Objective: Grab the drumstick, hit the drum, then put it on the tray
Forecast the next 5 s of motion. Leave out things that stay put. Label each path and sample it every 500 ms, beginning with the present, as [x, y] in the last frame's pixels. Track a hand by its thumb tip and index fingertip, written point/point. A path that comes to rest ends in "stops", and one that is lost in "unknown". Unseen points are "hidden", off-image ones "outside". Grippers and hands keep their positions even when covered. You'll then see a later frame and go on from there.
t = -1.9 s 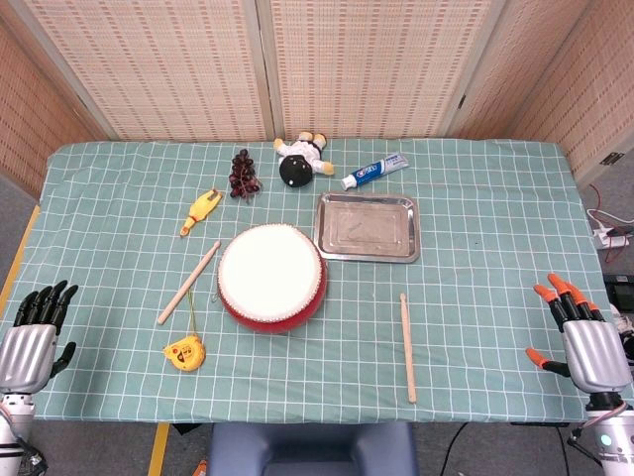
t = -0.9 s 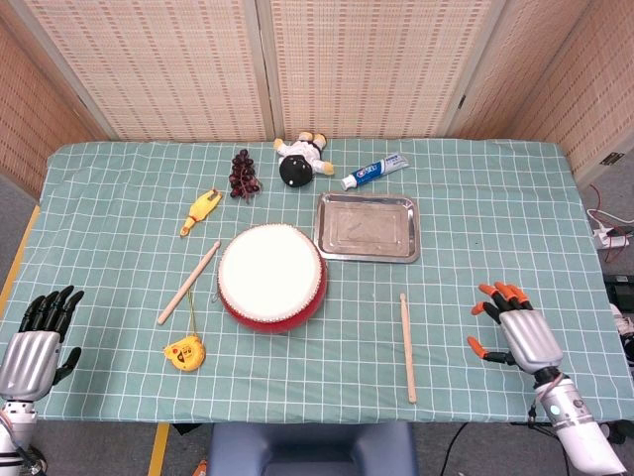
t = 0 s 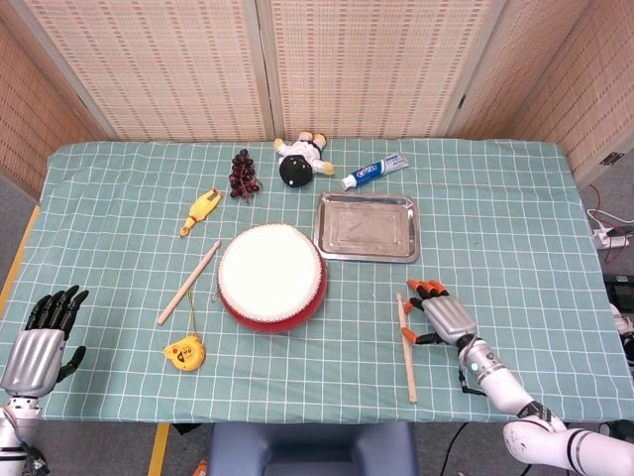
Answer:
wooden drumstick: [406, 348] [392, 348] [386, 348] [388, 345] [396, 334] [404, 325] [404, 325] [403, 322] [402, 316] [396, 303] [397, 284]
left robot hand: [83, 348]/[87, 292] [81, 348]/[84, 292] [78, 349]/[81, 293] [76, 352]/[78, 296] [75, 352]/[76, 295] [72, 352]/[73, 295] [70, 353]/[70, 297] stops
right robot hand: [403, 330]/[406, 312] [374, 338]/[372, 311] [365, 359]/[354, 297] [390, 360]/[379, 299] [400, 344]/[391, 285] [394, 333]/[386, 289] [374, 333]/[372, 314] [378, 329]/[376, 316] [379, 321]/[378, 311] [383, 301]/[384, 290] [406, 274]/[407, 264]

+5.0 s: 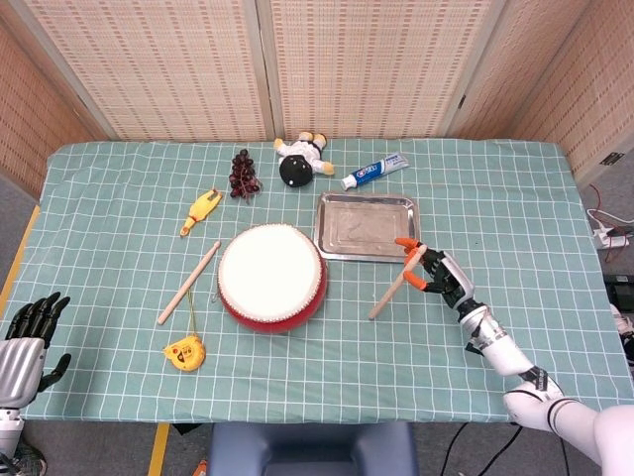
wooden drumstick: [396, 285] [401, 283] [419, 292] [426, 300] [427, 302] [424, 303] [417, 301] [411, 299] [415, 294] [380, 268] [343, 254]
right robot hand: [406, 274]/[407, 264] [408, 272]/[405, 261] [407, 285]/[396, 273] [405, 305]/[392, 297] [400, 314]/[397, 309] [393, 324]/[400, 318] [385, 331]/[406, 323] [378, 330]/[410, 323] [392, 312]/[413, 314] [377, 278]/[398, 278] [354, 254]/[371, 254]

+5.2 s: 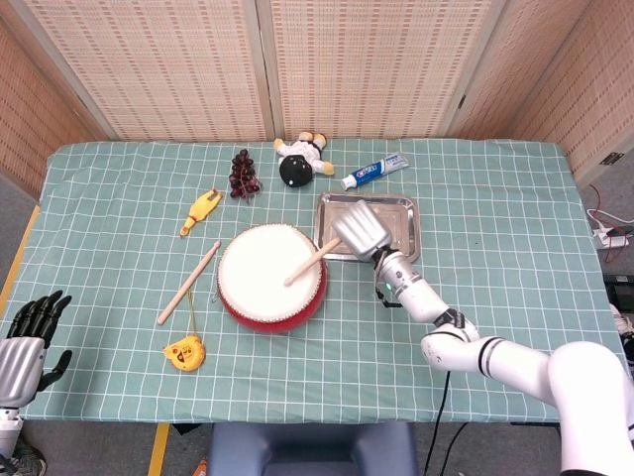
wooden drumstick: [328, 248] [330, 242] [331, 241] [325, 237] [324, 233] [333, 239] [325, 233] [326, 236] [334, 240] [357, 222] [383, 222]
right robot hand: [345, 245]/[361, 245] [346, 240]/[362, 242] [347, 239]/[362, 243] [342, 236]/[358, 241] [339, 234]/[357, 238] [348, 239]/[364, 242] [340, 234]/[358, 238] [341, 237]/[358, 241] [349, 240]/[365, 243] [370, 226]/[387, 229] [395, 230]/[407, 229]

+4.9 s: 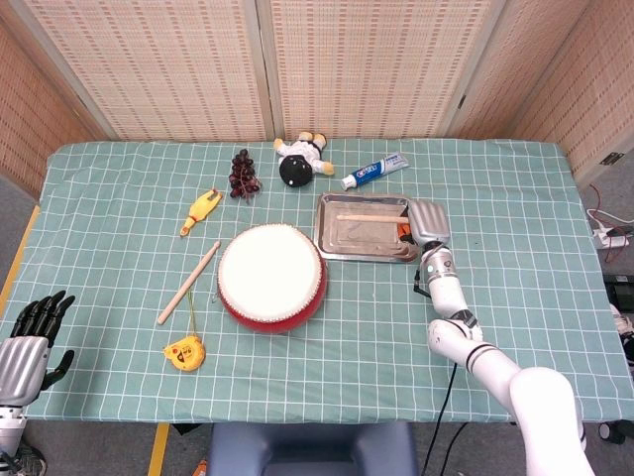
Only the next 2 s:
wooden drumstick: [386, 219] [371, 234] [376, 219] [377, 212] [376, 218]
right robot hand: [399, 227]/[413, 230] [380, 241]/[384, 225] [371, 236]/[371, 210] [395, 243]/[390, 206] [430, 267]/[424, 221]

